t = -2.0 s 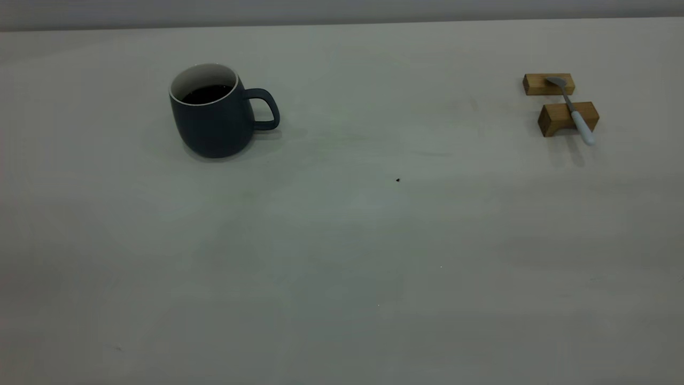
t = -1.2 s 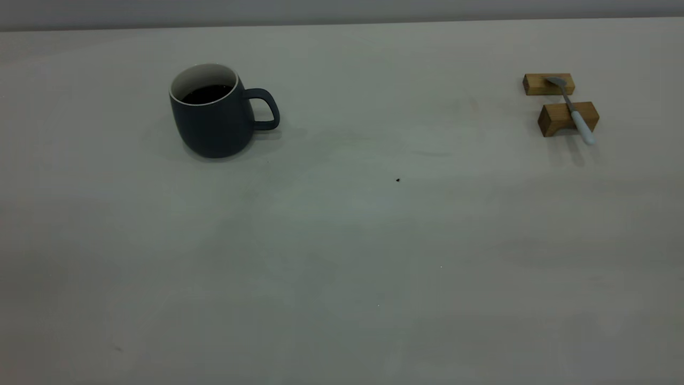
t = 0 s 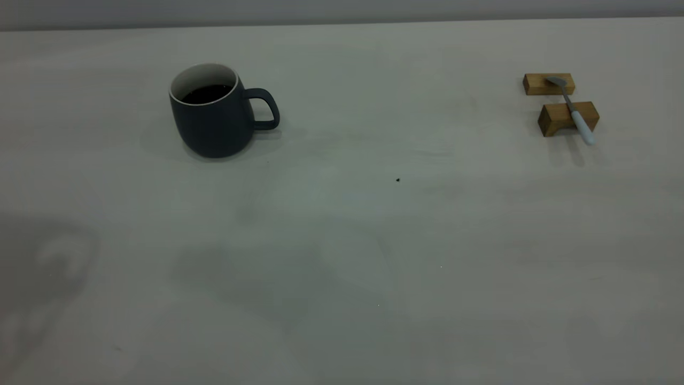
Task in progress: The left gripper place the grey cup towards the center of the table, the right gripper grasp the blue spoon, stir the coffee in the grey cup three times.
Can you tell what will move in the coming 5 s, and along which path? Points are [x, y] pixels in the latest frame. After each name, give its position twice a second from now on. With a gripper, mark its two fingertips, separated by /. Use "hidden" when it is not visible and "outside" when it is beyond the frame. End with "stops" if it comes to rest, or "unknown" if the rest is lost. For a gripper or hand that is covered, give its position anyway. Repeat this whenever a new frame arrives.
dark grey cup: [218, 111] [218, 111] [218, 111] [235, 109] [296, 112] [369, 119] [402, 123] stops
robot's left gripper: outside [47, 64]/[79, 78] [128, 84]/[135, 109] [187, 84]/[180, 115] [253, 87]/[244, 119] [333, 100]/[328, 134] [353, 107]/[351, 142] outside/[203, 2] outside outside outside

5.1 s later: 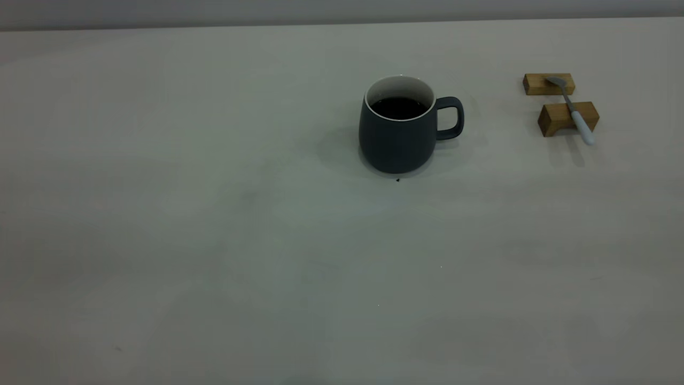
robot's right gripper: outside outside outside outside outside outside [658, 64]/outside [587, 98]/[628, 99] [566, 113]/[606, 109] [562, 134]/[601, 130] [558, 149]/[594, 146]

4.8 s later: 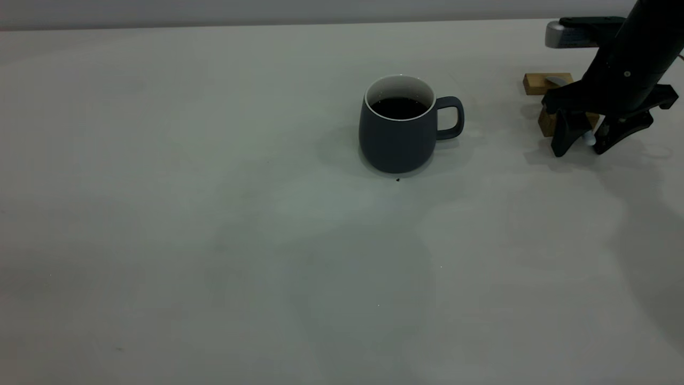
blue-handled spoon: [573, 111] [570, 108] [499, 50] [460, 17] hidden [426, 4] [418, 37] [414, 75] [391, 80] [399, 81] [402, 86]
robot's right gripper: [557, 149]/[597, 146] [573, 147]/[580, 146] [546, 67]/[554, 69] [422, 29]/[429, 38] outside outside outside [386, 34]/[385, 39] [363, 58]/[362, 64] [372, 48]/[371, 54] [391, 70]/[392, 77]

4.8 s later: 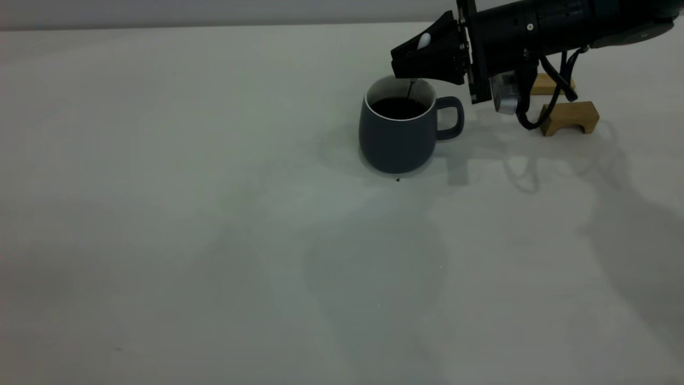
blue-handled spoon: [411, 87] [382, 84] [411, 88] [407, 92] [399, 76] [413, 76] [422, 89] [425, 92] stops
robot's right gripper: [395, 64]/[395, 71] [363, 57]/[363, 64] [396, 53]/[396, 60] [407, 78]/[409, 85] [367, 31]/[367, 37] [411, 60]/[412, 66] [417, 76]/[419, 82] [419, 81]/[422, 91] [415, 64]/[437, 114] outside/[462, 2] outside

